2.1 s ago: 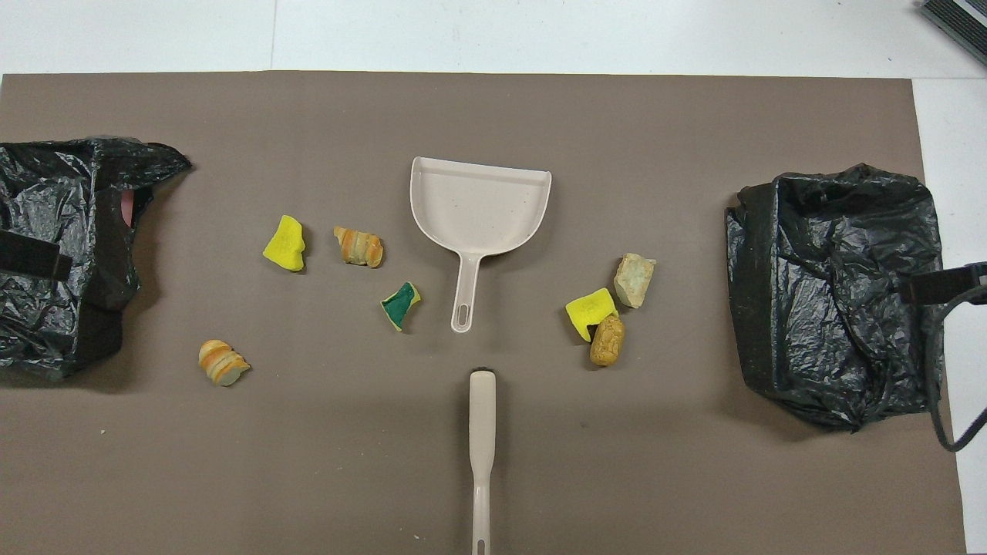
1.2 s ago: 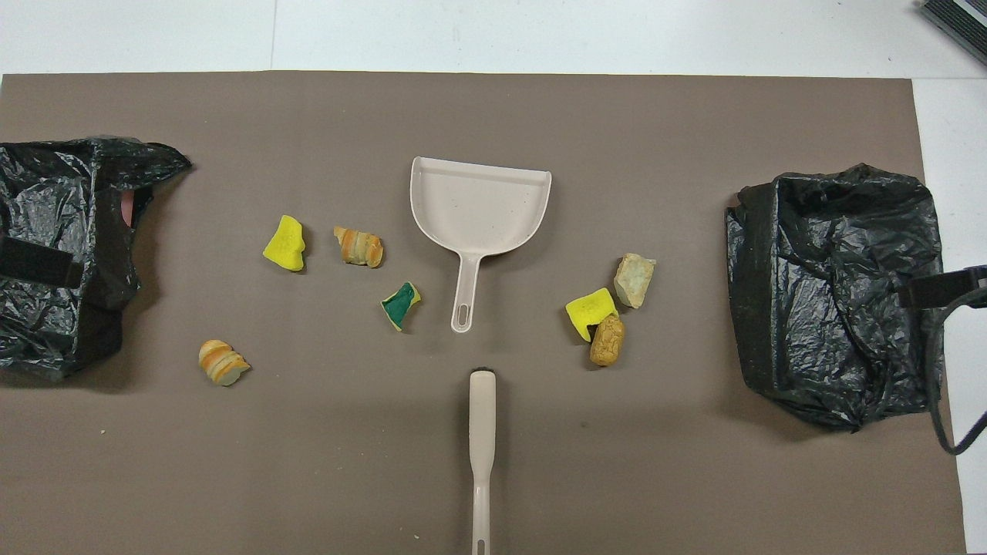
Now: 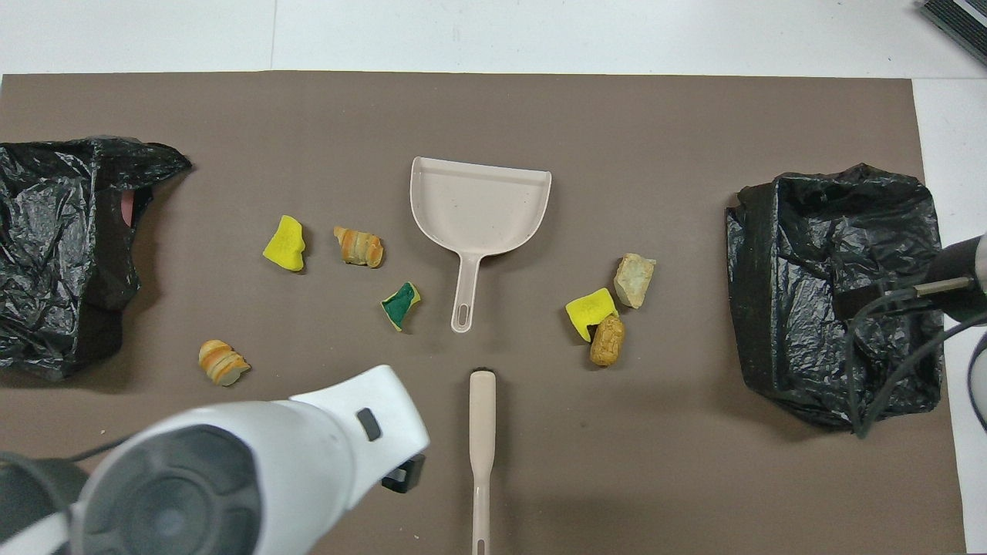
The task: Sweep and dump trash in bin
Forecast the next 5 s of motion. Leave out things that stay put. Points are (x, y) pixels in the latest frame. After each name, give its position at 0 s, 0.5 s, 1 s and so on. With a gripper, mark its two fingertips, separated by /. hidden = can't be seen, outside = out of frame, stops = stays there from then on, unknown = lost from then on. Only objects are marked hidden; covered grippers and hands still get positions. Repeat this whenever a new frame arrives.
beige dustpan: (478, 227) (478, 227) (478, 227) (478, 227) (478, 227) (480, 226) (486, 224) (489, 241) (495, 274) (485, 305) (479, 316)
beige hand brush: (481, 462) (481, 462) (481, 462) (481, 462) (483, 462) (477, 459) (406, 438) (297, 412) (192, 406) (192, 400) (240, 374)
plump striped croissant piece: (224, 362) (224, 362) (224, 362) (224, 362) (224, 362) (224, 362) (224, 362) (224, 362) (224, 362) (230, 356) (266, 334)
robot's left gripper: (390, 451)/(309, 428) (477, 503)/(408, 483) (500, 525)/(438, 510) (500, 521)/(449, 509) (490, 523)/(462, 516) (477, 530)/(460, 525) (403, 513)/(385, 509) (299, 460)/(279, 459) (219, 451)/(199, 460) (212, 464)/(193, 474) (259, 411)/(241, 416)
robot's right gripper: (912, 297)/(836, 307) (789, 284)/(721, 287) (632, 296)/(567, 287) (530, 299)/(470, 287) (504, 293)/(448, 283) (486, 298)/(451, 293) (483, 292)/(464, 289) (577, 293)/(557, 304) (594, 296)/(586, 316) (574, 326)/(568, 345) (563, 331)/(558, 350)

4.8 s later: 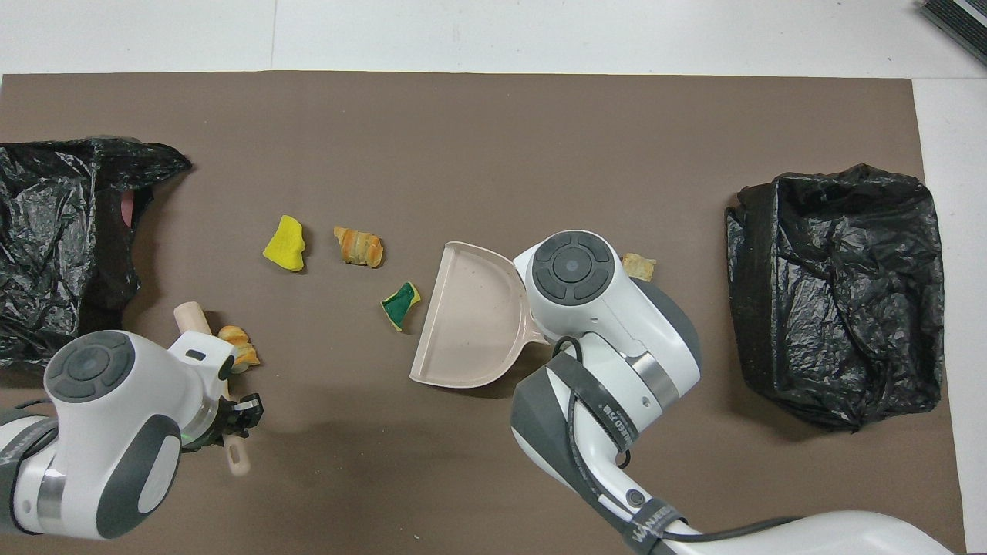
beige dustpan: (486, 318) (468, 315) (467, 315) (467, 315) (467, 312) (467, 311) (467, 311) (467, 311) (467, 311) (482, 294) (542, 265)
beige hand brush: (214, 388) (278, 351) (378, 362) (396, 355) (307, 284) (256, 234) (295, 249) (355, 306) (369, 322) (345, 347) (352, 408)
yellow sponge piece: (285, 244) (294, 239) (309, 235) (311, 234) (311, 234) (318, 237) (348, 253) (409, 313) (427, 330) (440, 310) (498, 281)
slim croissant piece: (358, 247) (358, 247) (377, 241) (381, 240) (381, 240) (382, 241) (387, 243) (427, 286) (442, 301) (458, 283) (516, 254)
plump striped croissant piece: (237, 348) (310, 312) (430, 328) (468, 336) (472, 335) (472, 335) (472, 335) (472, 335) (472, 335) (486, 319) (546, 293)
green and yellow sponge piece: (401, 305) (395, 305) (471, 292) (483, 290) (484, 289) (484, 288) (484, 288) (484, 288) (484, 288) (500, 273) (561, 243)
robot's left gripper: (238, 433)/(220, 441) (288, 398)/(271, 399) (378, 405)/(361, 402) (406, 419)/(389, 413) (294, 336)/(278, 331) (228, 277)/(212, 270) (260, 288)/(246, 279) (332, 355)/(319, 345) (376, 380)/(359, 376) (336, 388)/(316, 388) (371, 465)/(351, 467)
robot's right gripper: (574, 329)/(569, 348) (554, 333)/(549, 351) (555, 333)/(549, 351) (555, 333)/(549, 351) (554, 333)/(548, 352) (554, 333)/(548, 352) (554, 334)/(547, 352) (554, 334)/(547, 352) (554, 334)/(547, 352) (557, 329)/(550, 348) (643, 289)/(635, 309)

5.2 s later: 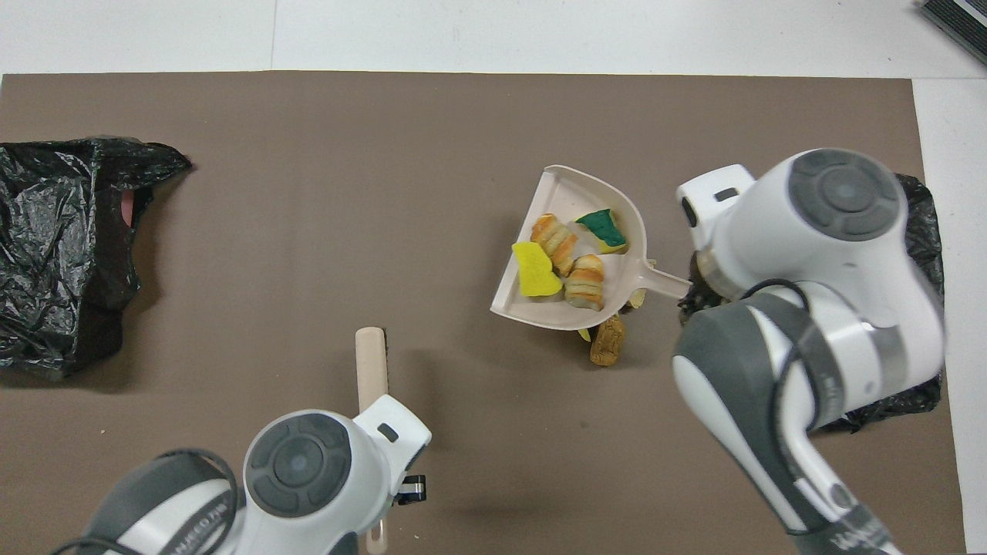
beige dustpan: (581, 253) (763, 256) (893, 286) (924, 316) (919, 320) (923, 318) (925, 321) (924, 321) (928, 318) (889, 324) (757, 305)
beige hand brush: (373, 441) (431, 492) (436, 502) stops
yellow sponge piece: (537, 270) (708, 274) (833, 309) (847, 337) (815, 345) (813, 347) (819, 354) (814, 348) (814, 348) hidden hidden
slim croissant piece: (555, 242) (725, 245) (844, 273) (855, 301) (820, 307) (820, 307) (831, 310) (833, 308) (829, 307) hidden hidden
plump striped croissant piece: (586, 282) (757, 288) (885, 311) (905, 331) (865, 335) (856, 342) (843, 360) (836, 350) (836, 350) hidden hidden
green and yellow sponge piece: (601, 230) (771, 231) (891, 252) (909, 275) (888, 277) (883, 277) (892, 284) (866, 292) (852, 307) hidden hidden
robot's left gripper: (390, 500)/(370, 502) (442, 546)/(423, 548) outside outside (463, 488)/(400, 481) (337, 345)/(268, 335) (209, 261)/(125, 242) (135, 266)/(43, 243) (114, 255)/(20, 236) (118, 255)/(24, 234) (99, 255)/(3, 237)
robot's right gripper: (707, 281)/(699, 301) (890, 284)/(884, 307) outside outside outside outside outside outside outside outside (887, 344)/(872, 370)

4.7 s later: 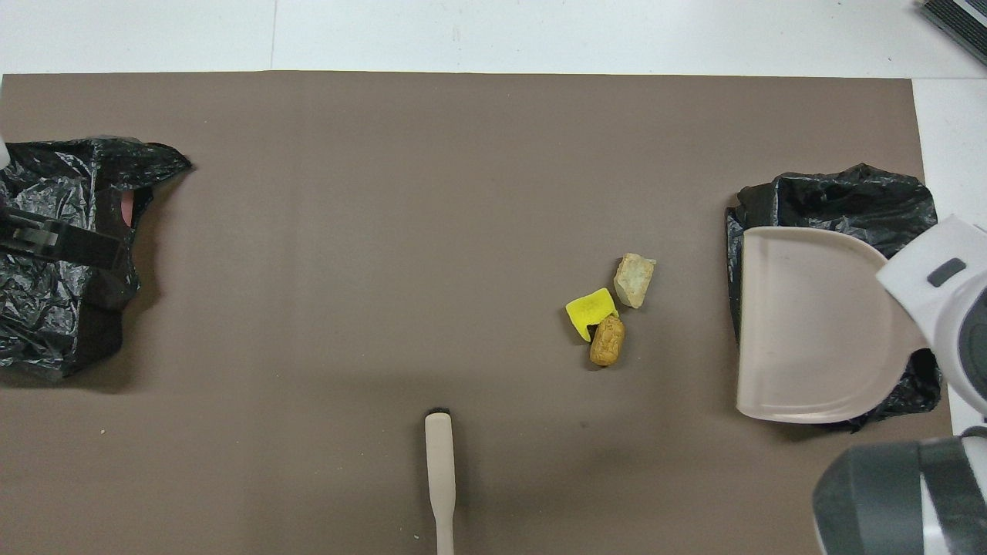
beige dustpan: (848, 327) (680, 286) (537, 258) (459, 236) (441, 230) stops
robot's left gripper: (111, 255)/(17, 236) (98, 255)/(3, 238) (80, 254)/outside (66, 254)/outside (67, 254)/outside (92, 256)/outside (115, 256)/(22, 237) (276, 245)/(197, 235) (397, 262)/(331, 260) (459, 274)/(400, 276) (467, 287)/(410, 288)
robot's right gripper: outside (785, 364)/(763, 382) (554, 358)/(531, 362) (458, 308)/(437, 308) (450, 301)/(430, 300) (458, 321)/(398, 323) (472, 459)/(403, 466) (484, 551)/outside (481, 553)/outside outside outside

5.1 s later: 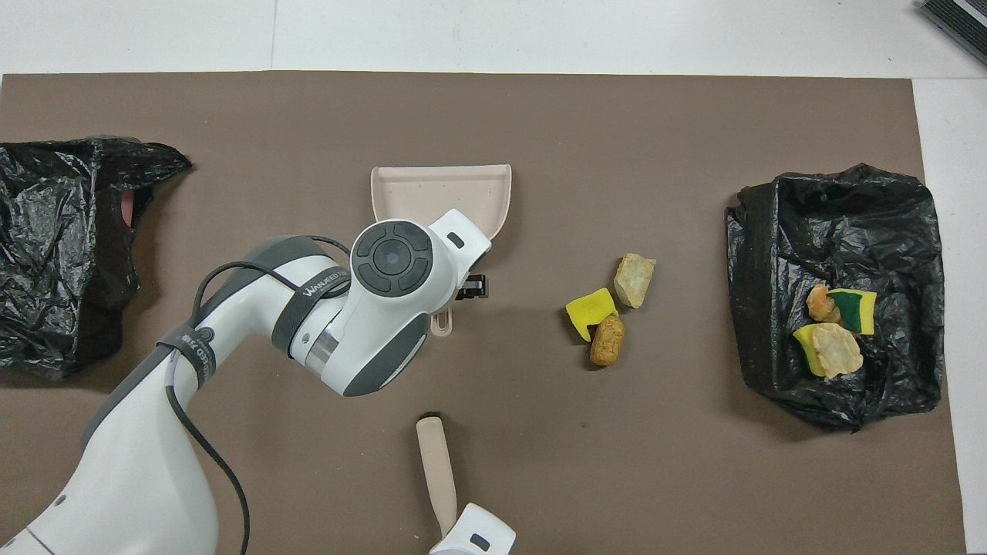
beige dustpan: (441, 231) (441, 222) (441, 229) (440, 254) (435, 258) (434, 261) (438, 272) (440, 281) (444, 288) (461, 306) (478, 325)
beige hand brush: (446, 506) (484, 501) (501, 497) (506, 480) (515, 475) (515, 475) (515, 475) (515, 475) (517, 473) (545, 452) (603, 400)
robot's left gripper: (466, 289)/(413, 290) (442, 285)/(424, 283) (405, 300)/(388, 290) (380, 312)/(367, 298) (372, 312)/(359, 297) (369, 312)/(357, 296) (361, 311)/(353, 293) (366, 316)/(360, 298) (365, 320)/(360, 301) (370, 326)/(365, 308) (403, 362)/(399, 343)
robot's right gripper: outside (502, 550)/outside (524, 543)/(508, 550) (522, 516)/(509, 522) (508, 512)/(508, 512) (542, 488)/(513, 502) (565, 492)/(511, 521) (552, 501)/(511, 524) (536, 510)/(522, 518) (537, 503)/(521, 510) (623, 446)/(605, 451)

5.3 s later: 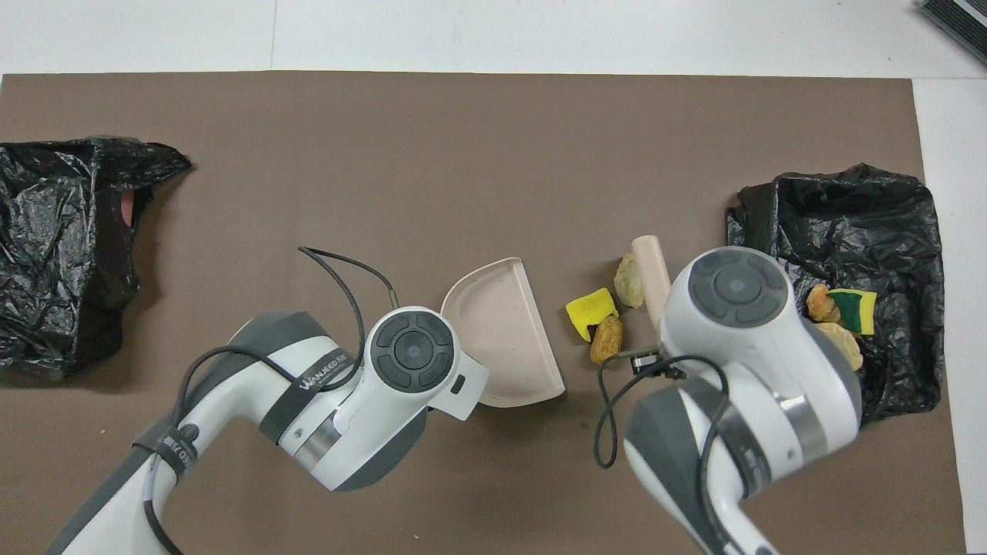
beige dustpan: (489, 336) (487, 340) (484, 346) (482, 350) (480, 353) (479, 358) (477, 362) (450, 352) (358, 319) (207, 287) (105, 274)
beige hand brush: (669, 339) (637, 339) (574, 374) (564, 394) (613, 399) (604, 416) (557, 423) (556, 408) (538, 424) (481, 458) (463, 466)
yellow sponge piece: (589, 311) (560, 337) (518, 373) (488, 387) (482, 387) (475, 387) (470, 386) (443, 371) (348, 339) (198, 313) (97, 305)
pale bread chunk: (634, 279) (597, 303) (545, 337) (503, 352) (494, 351) (488, 354) (487, 356) (465, 342) (378, 310) (228, 279) (126, 267)
brown nugget: (606, 341) hidden hidden hidden hidden (537, 386) (497, 402) (471, 392) (383, 363) (237, 334) (140, 322)
robot's left gripper: (411, 372)/(406, 353) (415, 379)/(410, 360) (410, 386)/(404, 367) (406, 386)/(400, 368) (401, 384)/(397, 365) (402, 388)/(398, 369) (398, 391)/(395, 371) (382, 378)/(380, 358) (281, 331)/(281, 310) (116, 321)/(113, 300) outside
robot's right gripper: (683, 366)/(665, 369) (683, 342)/(667, 345) (609, 397)/(593, 401) (539, 423)/(523, 426) (643, 410)/(625, 413) (633, 453)/(617, 456) (554, 467)/(538, 470) (572, 436)/(555, 437) (560, 463)/(541, 461) (468, 500)/(450, 498) (469, 508)/(453, 508)

